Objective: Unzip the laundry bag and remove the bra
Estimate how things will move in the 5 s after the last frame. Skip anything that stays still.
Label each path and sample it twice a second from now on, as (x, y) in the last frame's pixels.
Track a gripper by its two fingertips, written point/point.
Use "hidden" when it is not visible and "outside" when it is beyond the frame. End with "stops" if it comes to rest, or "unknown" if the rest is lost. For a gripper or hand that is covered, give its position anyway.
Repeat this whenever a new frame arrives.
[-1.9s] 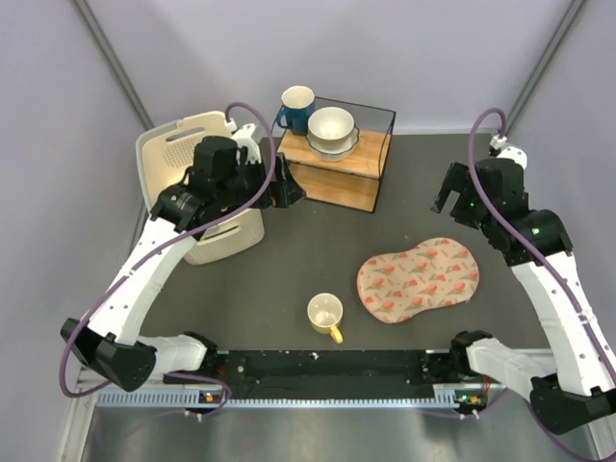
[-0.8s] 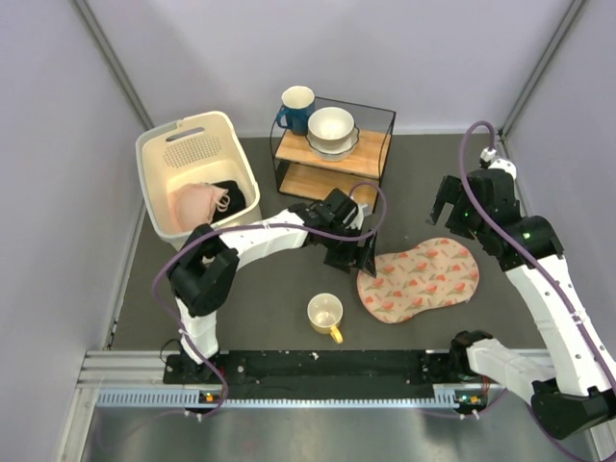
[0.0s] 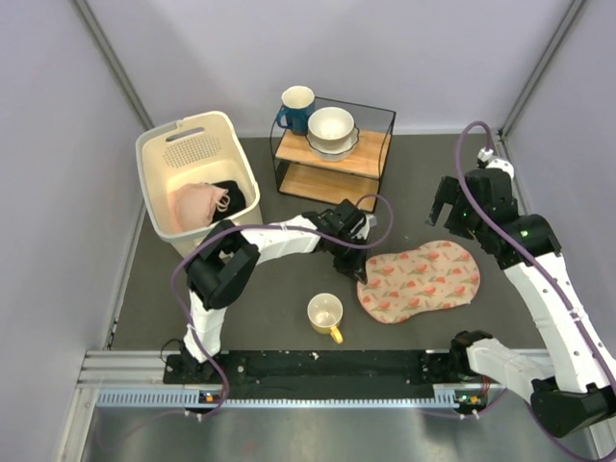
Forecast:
peach floral laundry bag: (419, 281) (392, 256) (381, 253) (387, 261) (384, 266) (386, 258) (381, 255) (406, 210) (427, 184) (435, 181) (438, 181)
robot's left gripper: (365, 282)/(365, 282) (346, 244)/(346, 244) (337, 238)/(337, 238) (350, 220)/(350, 220) (348, 224)/(348, 224) (349, 224)/(349, 224) (350, 197)/(357, 220) (294, 168)/(313, 180) (326, 203)/(338, 210) (362, 213)/(368, 215) (371, 205)/(371, 205)
robot's right gripper: (431, 213)/(470, 225) (417, 226)/(454, 229) (404, 240)/(433, 231) (385, 251)/(408, 226) (377, 264)/(391, 235) (378, 260)/(399, 239) (383, 245)/(384, 245) (406, 210)/(407, 209) (429, 187)/(429, 187) (435, 184)/(435, 184) (438, 188)/(438, 188)

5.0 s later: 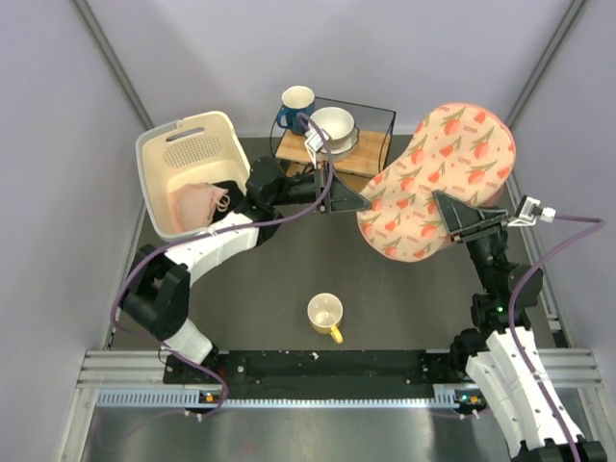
peach floral laundry bag: (438, 181) (385, 201) (364, 223) (375, 237) (375, 250) (389, 270) (395, 277) (396, 279) (399, 280) stops
robot's left gripper: (370, 203)/(370, 203) (345, 190)/(346, 190) (334, 208)/(335, 209) (340, 215)/(341, 217) (344, 219)/(345, 220) (314, 189)/(330, 208) (350, 206)/(365, 212) (363, 220)/(379, 228) (379, 237)/(381, 237) (380, 231)/(380, 231) (365, 229)/(375, 230)
robot's right gripper: (437, 189)/(437, 189) (442, 215)/(476, 207) (405, 217)/(432, 195) (359, 238)/(373, 208) (349, 219)/(350, 217) (369, 236)/(369, 235) (375, 244)/(375, 243) (374, 244)/(375, 244) (378, 245)/(378, 244) (383, 242)/(384, 241) (384, 242)/(384, 241)

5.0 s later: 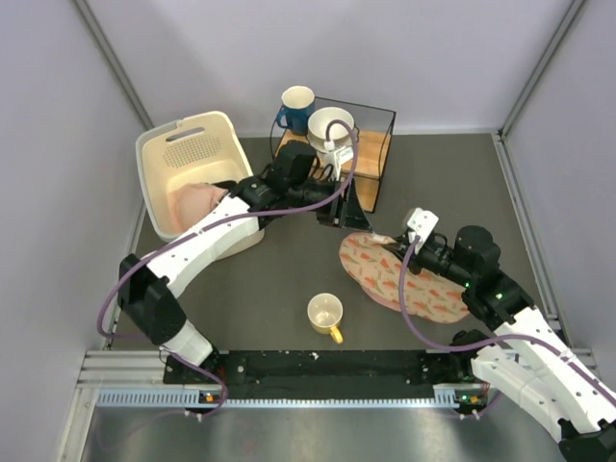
peach floral laundry bag: (403, 278) (403, 279) (403, 279) (403, 279) (403, 280) (404, 280) (407, 279) (403, 275) (368, 251) (366, 243) (358, 251)
robot's left gripper: (362, 228)/(373, 229) (357, 227)/(370, 230) (371, 233)/(383, 232) (376, 233)/(383, 232) (376, 235)/(380, 234) (377, 235)/(377, 235) (370, 227)/(370, 227) (346, 218)/(346, 218) (362, 196)/(362, 196) (369, 186)/(369, 186) (370, 192)/(370, 192)
robot's right gripper: (384, 242)/(384, 241) (382, 243)/(383, 242) (382, 243)/(383, 242) (382, 243)/(383, 242) (382, 244)/(383, 243) (382, 244)/(383, 243) (389, 239)/(390, 238) (400, 237)/(401, 236) (382, 231)/(403, 208) (372, 217)/(391, 186) (366, 206)/(367, 205)

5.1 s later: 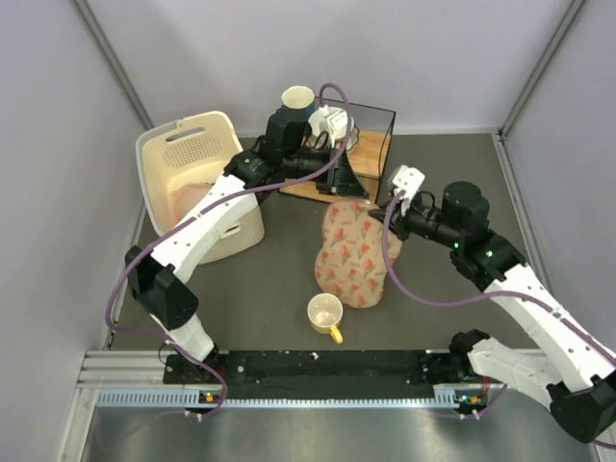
peach floral laundry bag: (356, 253) (365, 260) (345, 208) (366, 243) (369, 249) (369, 251) (369, 247) (370, 248) (372, 254) (367, 258) (367, 258)
robot's left gripper: (367, 194)/(367, 194) (345, 209)/(345, 209) (361, 192)/(361, 192) (366, 208)/(366, 208) (370, 210)/(370, 210) (371, 212)/(371, 212) (373, 214)/(373, 214) (356, 222)/(356, 222) (322, 214)/(322, 214) (335, 208)/(335, 208) (347, 211)/(347, 211)
robot's right gripper: (371, 210)/(371, 210) (407, 234)/(408, 233) (387, 225)/(416, 197) (376, 232)/(394, 198) (375, 230)/(391, 197) (369, 224)/(384, 191) (382, 223)/(382, 222) (398, 236)/(399, 235) (410, 241)/(411, 240) (396, 252)/(418, 233) (361, 238)/(377, 209)

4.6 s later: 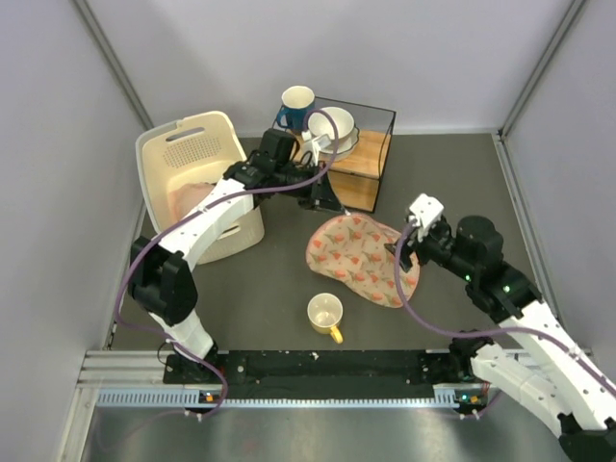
peach floral laundry bag: (365, 258) (368, 257) (375, 256) (396, 253) (398, 256) (393, 270) (396, 269) (396, 269) (396, 269) (403, 263) (405, 261)
robot's left gripper: (344, 210)/(344, 210) (348, 211)/(348, 211) (349, 208)/(349, 208) (339, 213)/(339, 213) (330, 219)/(345, 217) (321, 216)/(343, 213) (320, 217)/(342, 214) (322, 218)/(343, 215) (322, 218)/(343, 215) (322, 218)/(343, 215) (317, 209)/(339, 208)
robot's right gripper: (386, 244)/(407, 220) (358, 238)/(372, 209) (373, 225)/(373, 224) (414, 227)/(415, 227) (408, 221)/(409, 221) (385, 235)/(412, 231) (414, 246)/(439, 254) (413, 263)/(419, 265) (416, 262)/(429, 266) (424, 256)/(425, 256) (427, 222)/(427, 222)

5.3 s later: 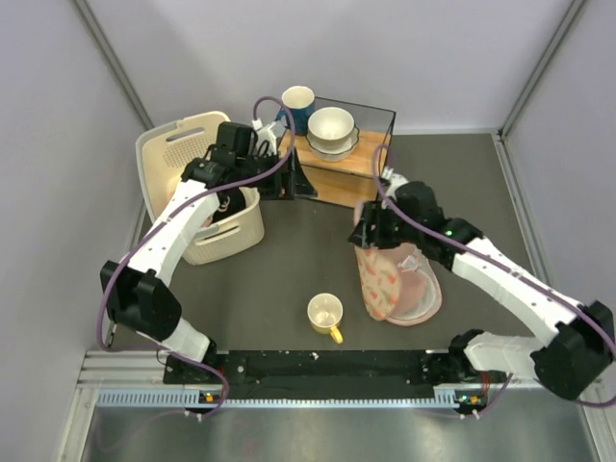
peach floral laundry bag: (396, 266) (377, 267) (371, 269) stops
pink bra: (398, 267) (398, 267) (398, 267) (399, 266) (399, 263) (375, 212) (296, 129) (228, 142) (207, 183) (201, 191) (201, 191)
robot's left gripper: (295, 197)/(317, 194) (299, 207)/(320, 204) (348, 239)/(372, 243) (360, 253)/(387, 258) (384, 255)/(384, 255) (390, 205)/(390, 205) (275, 112)/(275, 112) (198, 132)/(198, 132) (177, 159)/(206, 144) (204, 163)/(236, 159) (238, 219)/(264, 218)
robot's right gripper: (349, 239)/(365, 238) (389, 216)/(413, 218) (399, 255)/(424, 261) (433, 232)/(458, 244) (431, 233)/(456, 245) (440, 225)/(464, 237) (440, 225)/(464, 237) (439, 226)/(463, 237) (435, 226)/(462, 238) (440, 221)/(474, 235) (452, 222)/(488, 238)

